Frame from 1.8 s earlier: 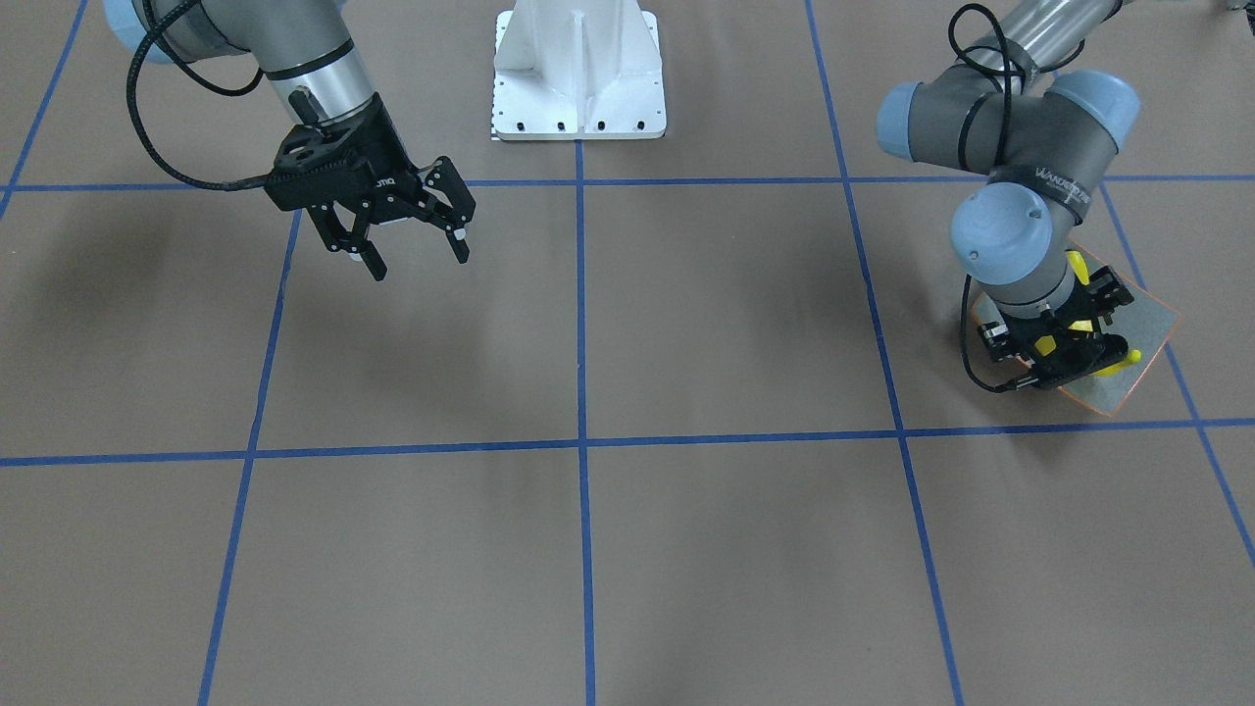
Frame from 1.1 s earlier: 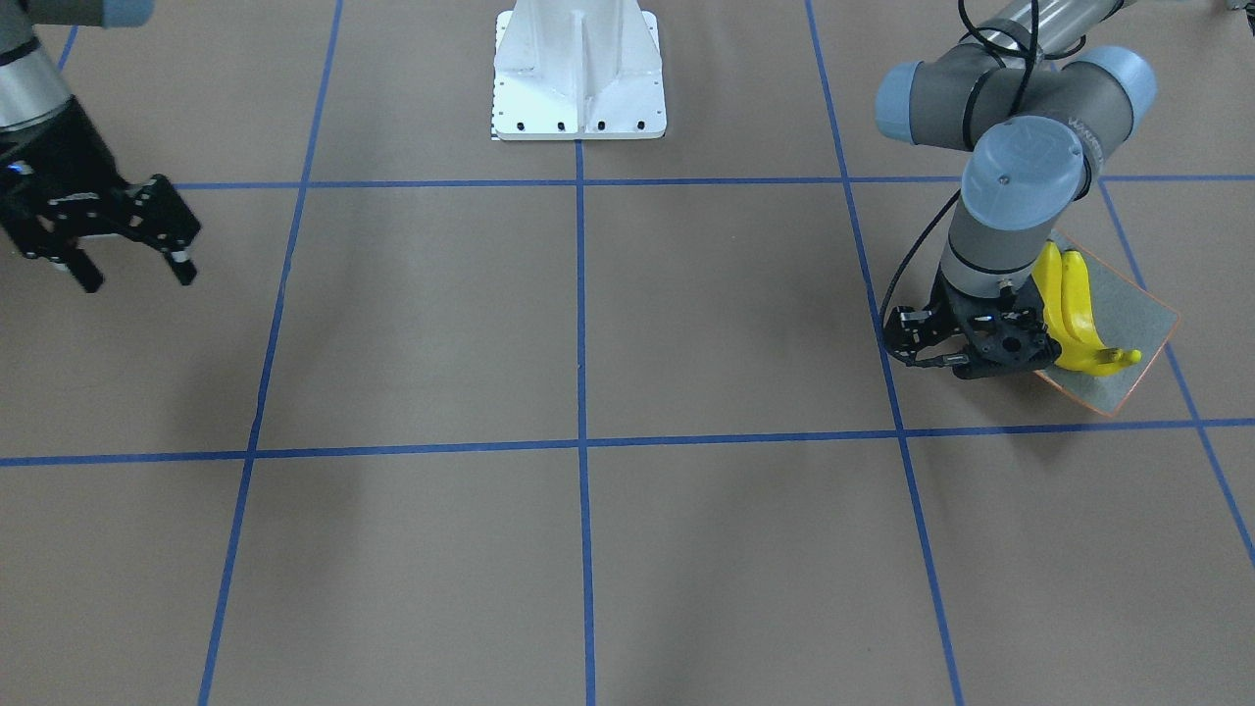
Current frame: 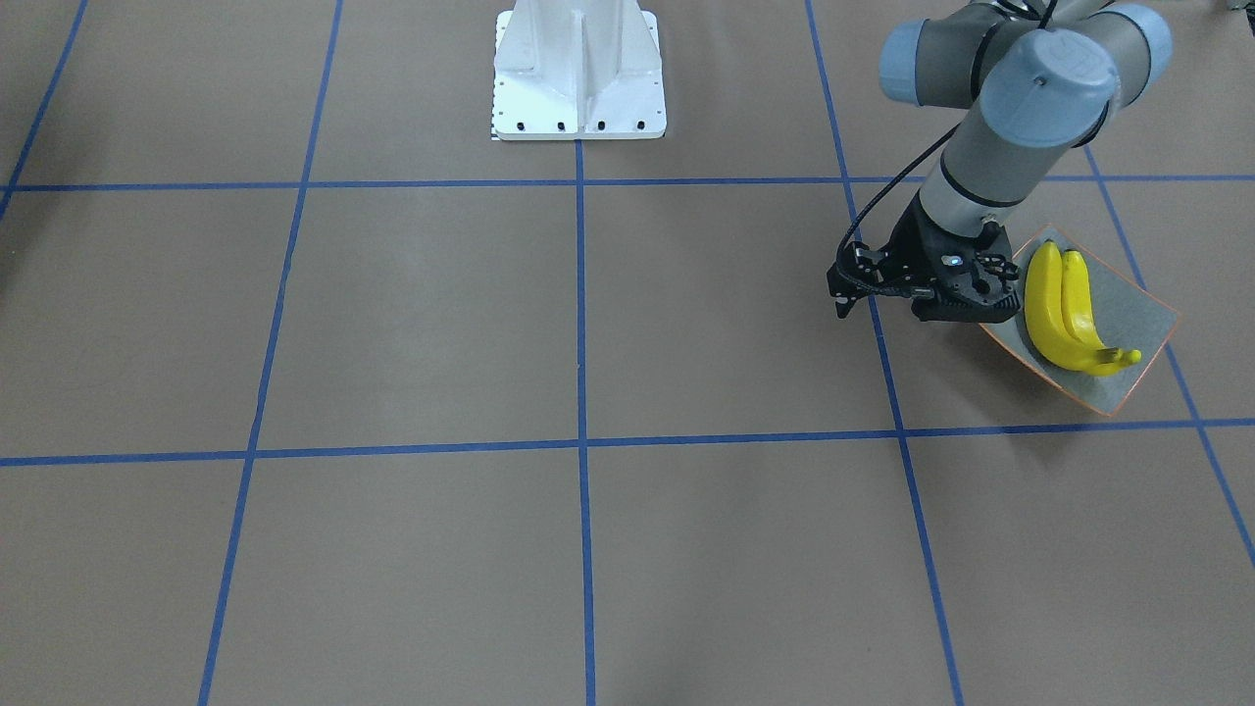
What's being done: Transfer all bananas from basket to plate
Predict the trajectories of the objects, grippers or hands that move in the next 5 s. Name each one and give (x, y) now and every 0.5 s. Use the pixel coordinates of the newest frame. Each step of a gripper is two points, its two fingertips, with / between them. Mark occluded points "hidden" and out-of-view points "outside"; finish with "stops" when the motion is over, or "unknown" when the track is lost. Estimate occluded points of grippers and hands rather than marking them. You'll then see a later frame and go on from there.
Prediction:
robot's left gripper: (918, 316)/(843, 312) (922, 310)/(847, 305) (925, 310)/(850, 304) (926, 310)/(851, 305) (929, 309)/(854, 305) (935, 307)/(860, 303) (938, 303)/(863, 300) (939, 304)/(864, 301) (936, 305)/(861, 302) (916, 306)/(841, 298) (812, 301)/(742, 279)

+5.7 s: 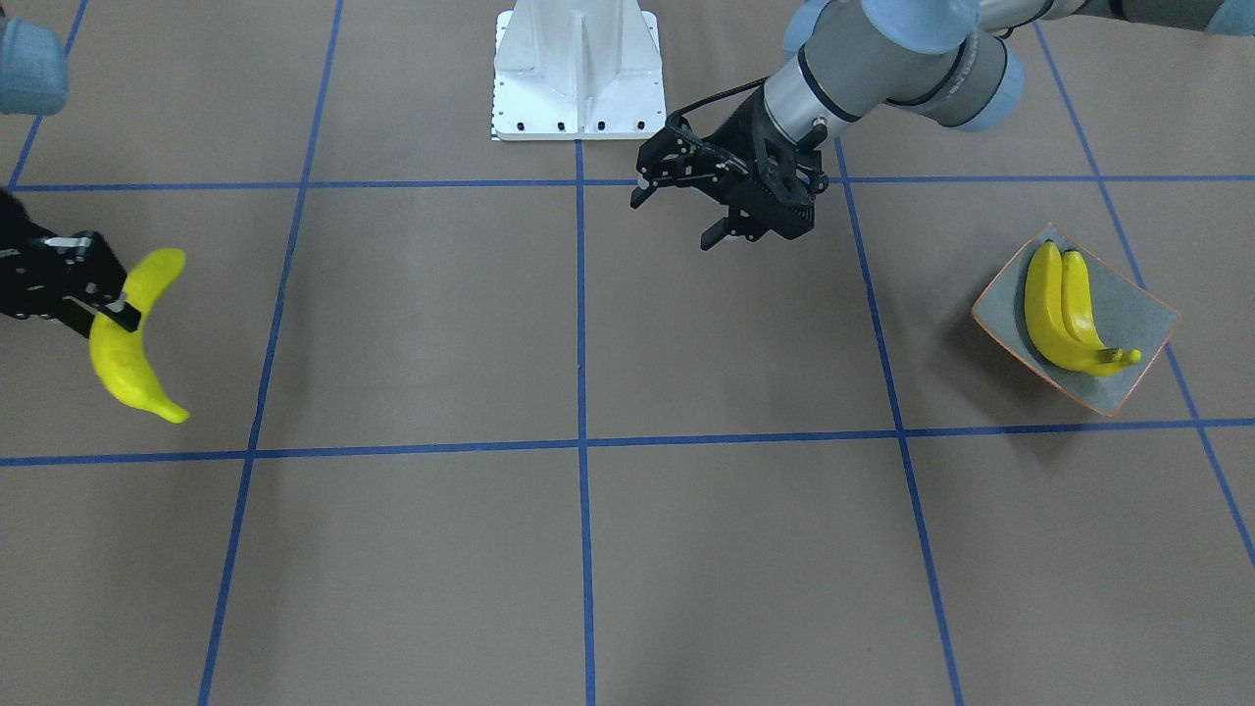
curved yellow banana: (128, 339) (322, 305) (425, 281) (461, 264) (496, 248) (517, 239) (521, 240) (545, 251) (627, 272) (824, 310) (1009, 345)
robot's left gripper: (701, 243)/(637, 204) (645, 218)/(581, 170) (594, 228)/(535, 174) (578, 217)/(521, 160) (563, 209)/(509, 153) (557, 208)/(503, 155) (546, 203)/(508, 165) (539, 198)/(517, 176) (624, 240)/(600, 224) (822, 294)/(794, 284) (1001, 282)/(968, 280)
robot's right gripper: (135, 324)/(100, 331) (353, 293)/(320, 298) (461, 252)/(431, 257) (499, 233)/(468, 238) (516, 227)/(486, 232) (525, 222)/(494, 227) (528, 220)/(497, 225) (533, 214)/(483, 223) (496, 219)/(426, 231) (474, 236)/(405, 243) (462, 252)/(393, 256)

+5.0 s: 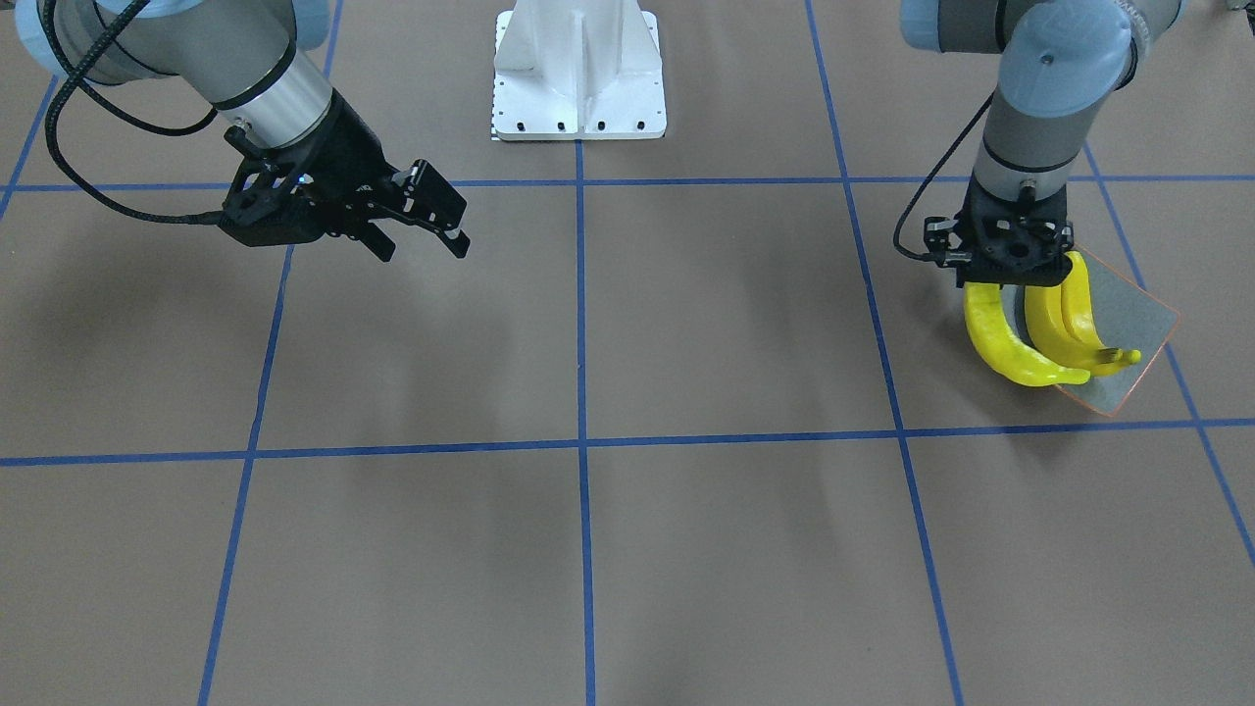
curved yellow banana: (1008, 345) (1028, 336) (1048, 326) (1054, 324) (1054, 324) (1049, 324) (1040, 325) (1034, 322) stops
robot's left gripper: (992, 284)/(959, 282) (1063, 268)/(1030, 267) (1052, 257)/(1022, 255) (1067, 254)/(1037, 252) (1065, 257)/(1035, 256) (1061, 261)/(1031, 260) (1066, 264)/(1028, 262) (1059, 264)/(984, 259) (989, 255)/(914, 245) (948, 253)/(873, 240) (958, 259)/(881, 244)
robot's right gripper: (462, 251)/(393, 256) (455, 260)/(387, 262) (451, 263)/(384, 264) (452, 264)/(384, 265) (453, 264)/(386, 266) (455, 265)/(387, 266) (456, 263)/(389, 264) (454, 262)/(387, 264) (354, 279)/(288, 276) (115, 306)/(37, 300) outside

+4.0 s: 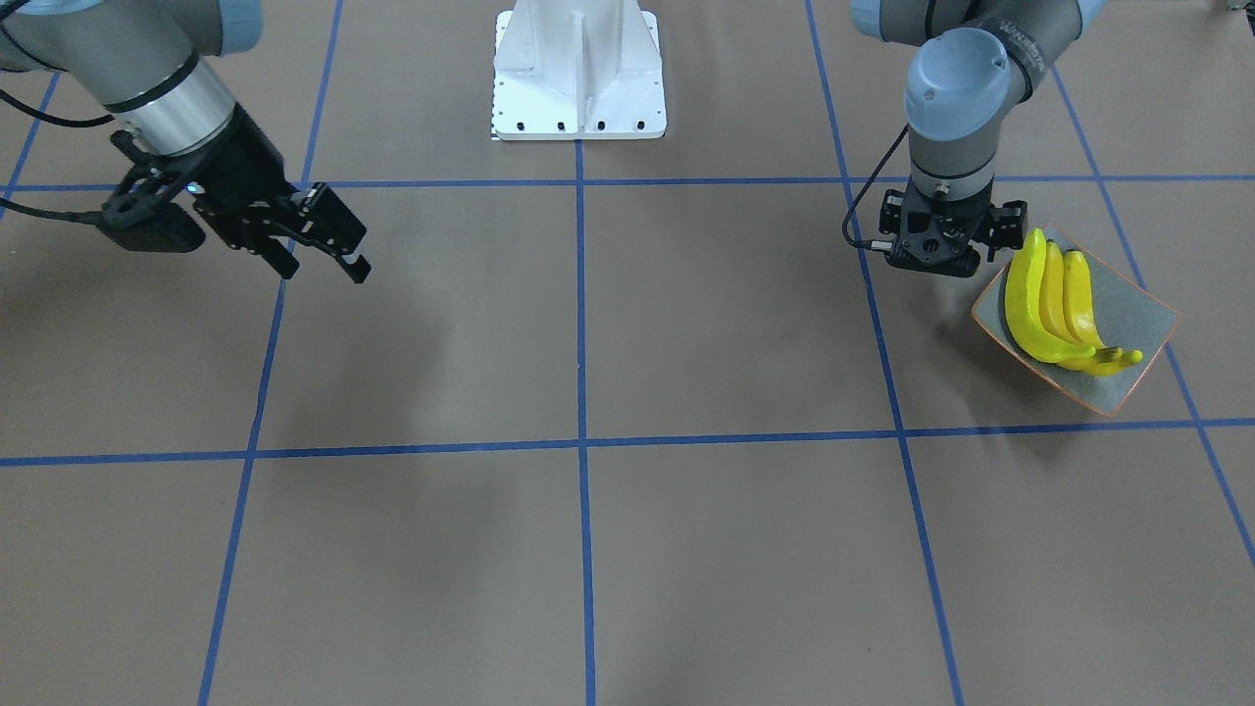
robot's left gripper: (992, 255)/(917, 245) (949, 253)/(874, 241) (955, 258)/(879, 243) (1038, 265)/(954, 251) (1073, 260)/(989, 246) (1074, 255)/(990, 241) stops
robot's right gripper: (365, 277)/(298, 274) (128, 306)/(52, 300) outside outside outside outside outside outside outside outside outside

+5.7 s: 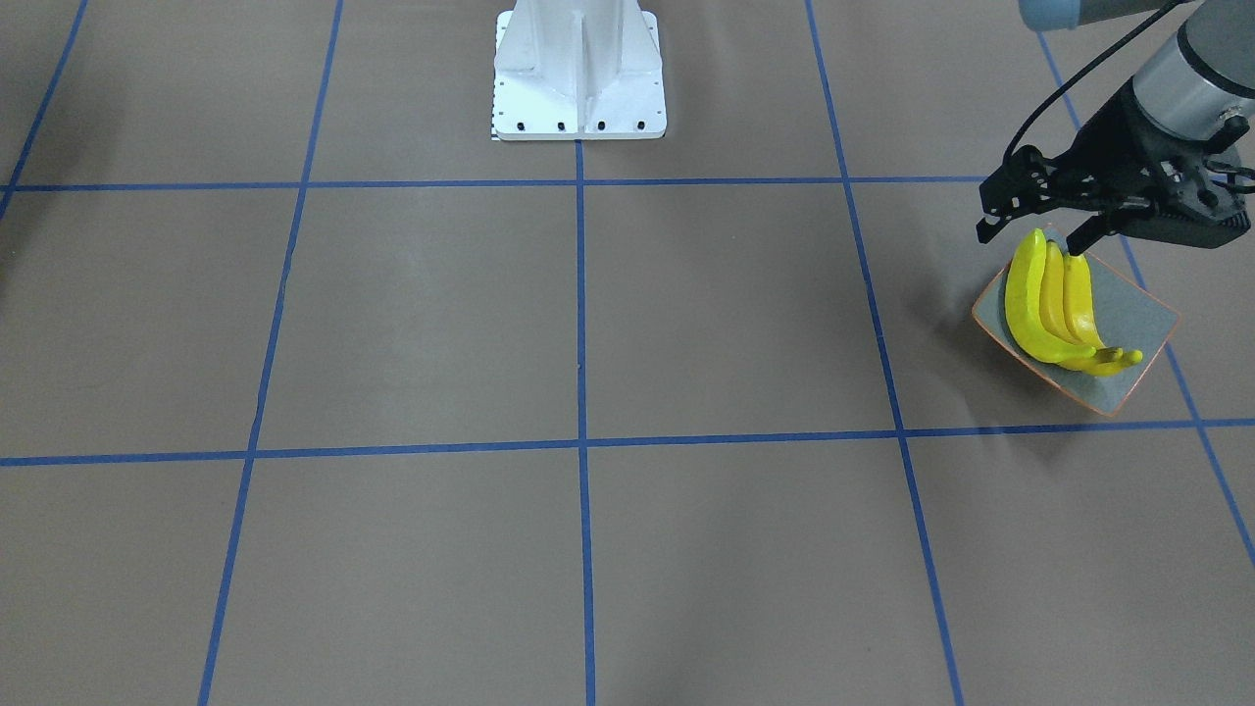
long yellow banana: hidden hidden hidden (284, 386) (430, 334) (528, 290) (568, 256) (608, 221) (618, 214) (635, 217) (663, 227)
robot's left gripper: (1065, 250)/(982, 237) (1055, 273)/(971, 263) (983, 327)/(907, 318) (879, 341)/(807, 330) (801, 319)/(729, 305) (743, 292)/(674, 271) (701, 264)/(634, 236) (672, 242)/(606, 211) (652, 226)/(588, 197) (629, 218)/(581, 196) (617, 214)/(587, 201)
robot's right gripper: outside outside (88, 382)/(60, 386) (359, 323)/(329, 332) (514, 264)/(486, 279) (577, 211)/(552, 231) (627, 165)/(603, 189) (646, 136)/(624, 163) (655, 126)/(632, 154) (656, 123)/(634, 152) (646, 103)/(610, 157)

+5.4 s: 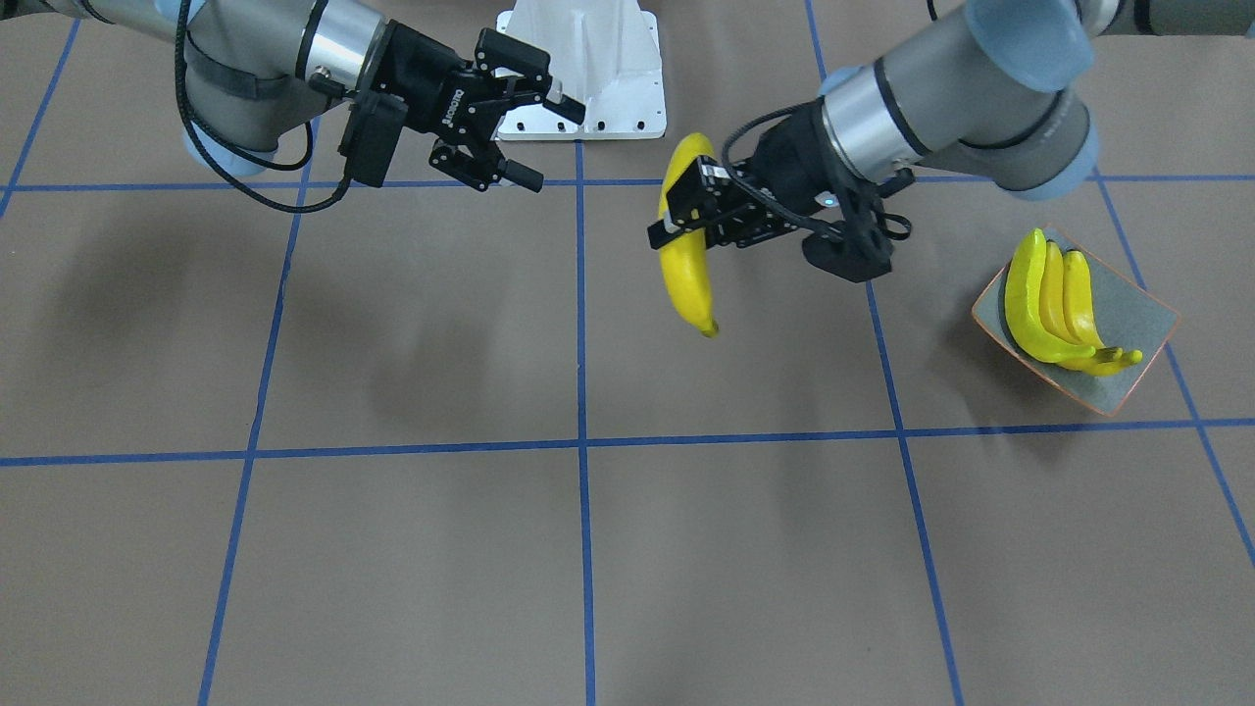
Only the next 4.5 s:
long yellow banana: (684, 235) (882, 296) (1051, 324) (1219, 352) (1205, 333) (1170, 312) (1154, 315) (1139, 317) (1109, 316) (1084, 314)
robot's left gripper: (676, 247)/(648, 237) (881, 317)/(857, 307) (1078, 365)/(1048, 357) (1230, 360)/(1187, 360) (1224, 324)/(1180, 327) (1176, 300)/(1137, 303) (1167, 298)/(1130, 301) (1163, 303)/(1124, 306) (1164, 311)/(1081, 315) (1120, 299)/(1036, 295)
robot's right gripper: (583, 121)/(544, 183) (516, 203)/(476, 250) (472, 279)/(422, 311) (438, 315)/(386, 339) (434, 328)/(380, 348) (442, 329)/(388, 349) (443, 329)/(388, 349) (444, 328)/(390, 348) (453, 323)/(399, 344) (461, 311)/(407, 334)

